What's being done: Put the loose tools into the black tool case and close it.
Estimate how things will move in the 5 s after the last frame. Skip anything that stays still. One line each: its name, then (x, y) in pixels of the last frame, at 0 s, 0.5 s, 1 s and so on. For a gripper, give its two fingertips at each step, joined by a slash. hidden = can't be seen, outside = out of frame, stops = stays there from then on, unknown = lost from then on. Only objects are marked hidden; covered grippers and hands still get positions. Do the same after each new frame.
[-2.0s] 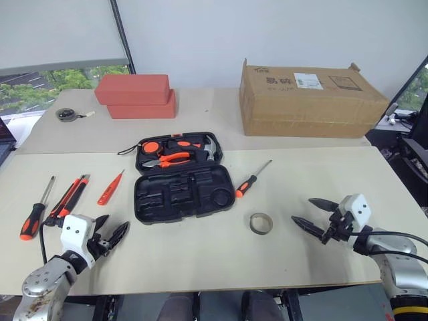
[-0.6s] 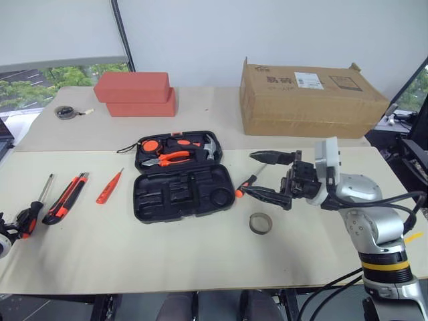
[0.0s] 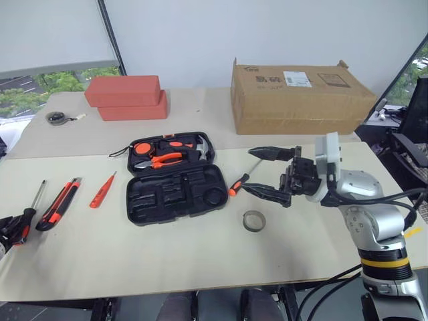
large black and orange screwdriver: (29, 217) (24, 222) (28, 222) (22, 223) (19, 224) (15, 218) (17, 217) (40, 196) (68, 170) (102, 172) (136, 174)
orange voltage tester pen: (102, 192) (98, 195) (98, 196) (97, 197) (96, 197) (96, 194) (97, 194) (95, 194) (94, 193) stops
orange and black utility knife: (59, 205) (55, 209) (55, 210) (56, 211) (55, 211) (55, 207) (56, 207) (54, 207) stops
left gripper: (17, 217)/(31, 220) (16, 221)/(28, 225) (22, 224)/(34, 226) (22, 226)/(30, 227) (20, 227)/(28, 227) (18, 220)/(25, 221) (19, 219)/(27, 221) (41, 198)/(49, 200) (68, 171)/(76, 175) (102, 171)/(107, 176) (136, 171)/(138, 177)
right gripper: (248, 151)/(241, 185) (249, 150)/(241, 182) (249, 149)/(241, 181) (250, 148)/(241, 180) (250, 147)/(241, 180) (249, 165)/(247, 200) (251, 179)/(255, 216) (254, 165)/(253, 201) (255, 147)/(250, 181) (259, 143)/(251, 176) (262, 138)/(251, 172)

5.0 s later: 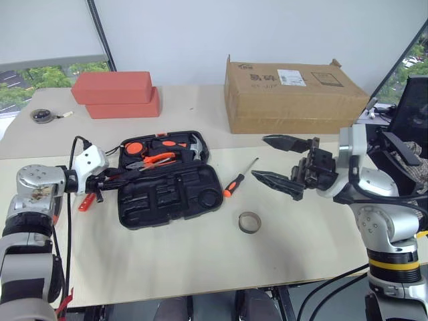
large black and orange screwdriver: (136, 174) (141, 179) (150, 179) (152, 180) stops
left gripper: (136, 171)/(138, 177) (141, 176)/(142, 184) (148, 177)/(149, 185) (150, 177)/(151, 187) (152, 163)/(153, 176) (153, 146)/(154, 160) (164, 168)/(165, 173) (165, 171)/(167, 175) (164, 171)/(165, 175) (163, 172)/(164, 176) (139, 148)/(140, 152)
right gripper: (262, 138)/(251, 172) (262, 143)/(251, 176) (264, 149)/(253, 181) (264, 150)/(253, 182) (264, 151)/(253, 182) (264, 151)/(253, 183) (265, 154)/(255, 185) (265, 155)/(255, 187) (266, 156)/(256, 188) (267, 158)/(257, 189) (263, 160)/(253, 192)

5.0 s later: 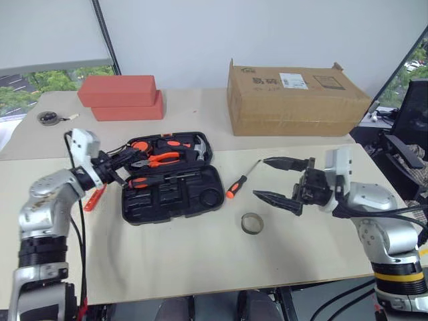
large black and orange screwdriver: (155, 180) (155, 179) (154, 179) (153, 180) (152, 180) (150, 180) (150, 181) (144, 183) (146, 182) (147, 182) (140, 184)
small black and orange screwdriver: (241, 181) (241, 181) (241, 181) (240, 181) (239, 181) (235, 179) (231, 176) (232, 175) (235, 177) (230, 173) (223, 134)
orange voltage tester pen: (96, 195) (97, 194) (96, 195) (94, 195) (94, 195) (92, 196) (92, 195) (86, 199) (88, 197) (88, 197) (82, 199)
orange and black utility knife: hidden (55, 207) (53, 208) (51, 209) (50, 209) (49, 211) (48, 211) (42, 217) (45, 214) (45, 214) (38, 219)
left gripper: (139, 148)/(140, 152) (104, 146)/(105, 149) (110, 159)/(110, 162) (119, 170)/(117, 187) (126, 183)/(121, 217) (129, 177)/(126, 215) (128, 165)/(131, 203) (129, 163)/(134, 200) (132, 161)/(136, 198) (132, 160)/(137, 197) (107, 165)/(121, 197)
right gripper: (263, 160)/(253, 192) (255, 169)/(245, 198) (260, 178)/(249, 205) (254, 176)/(242, 197) (246, 173)/(233, 187) (240, 175)/(229, 184) (237, 178)/(229, 183) (251, 167)/(238, 169) (239, 181)/(223, 189) (237, 178)/(229, 183) (235, 140)/(227, 147)

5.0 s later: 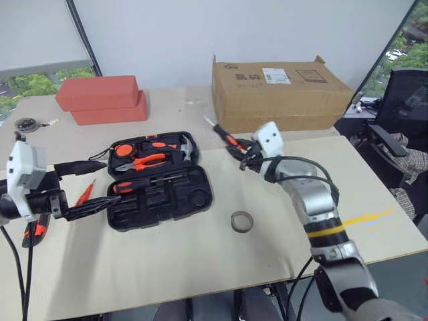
small black and orange screwdriver: (223, 134) (183, 177) (179, 180) (177, 181) (178, 180) (177, 181) (175, 184) (174, 184) (173, 184) (175, 183) (178, 182)
left gripper: (107, 165)/(121, 197) (85, 179)/(102, 208) (82, 176)/(100, 206) (84, 174)/(102, 203) (86, 174)/(103, 204) (87, 174)/(104, 204) (87, 175)/(103, 204) (82, 177)/(101, 203) (70, 181)/(95, 199) (71, 200)/(93, 203) (77, 197)/(93, 199)
right gripper: (235, 140)/(227, 147) (196, 170)/(197, 180) (191, 165)/(193, 188) (183, 144)/(179, 169) (175, 162)/(174, 169) (174, 177)/(173, 182) (171, 179)/(170, 183) (167, 175)/(166, 181) (161, 167)/(159, 177) (195, 152)/(195, 183) (228, 146)/(225, 177)

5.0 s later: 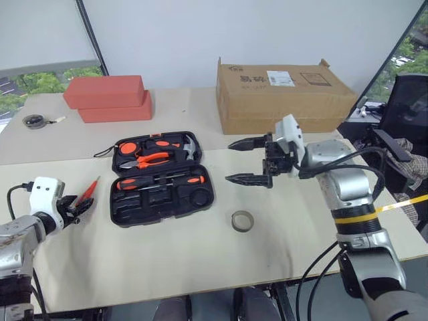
orange voltage tester pen: (86, 196) (81, 185) (142, 184) (145, 191) stops
left gripper: (77, 197)/(93, 199) (80, 183)/(88, 185) (135, 179)/(137, 191) (140, 187)/(142, 195) (142, 187)/(144, 197) (153, 175)/(152, 187) (148, 175)/(150, 180) (141, 178)/(144, 181) (139, 186)/(142, 188) (137, 187)/(140, 189) (49, 189)/(64, 187)
right gripper: (228, 146)/(225, 177) (242, 142)/(238, 173) (251, 150)/(247, 180) (254, 148)/(249, 179) (255, 147)/(249, 178) (255, 146)/(249, 177) (253, 148)/(247, 178) (253, 152)/(248, 183) (254, 154)/(249, 184) (255, 152)/(249, 183) (246, 146)/(242, 177)

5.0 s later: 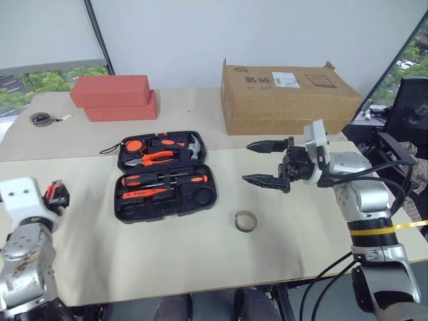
orange and black utility knife: (48, 208) (45, 207) (43, 207) (103, 173) (154, 202) (149, 206) (153, 211) stops
left gripper: (49, 189)/(64, 187) (39, 207)/(60, 203) (41, 205)/(55, 204) (101, 170)/(111, 176) (150, 200)/(151, 211) (145, 203)/(148, 216) (154, 177)/(152, 189) (159, 191)/(159, 198) (164, 204)/(165, 207) (168, 201)/(169, 204) (169, 199)/(170, 203)

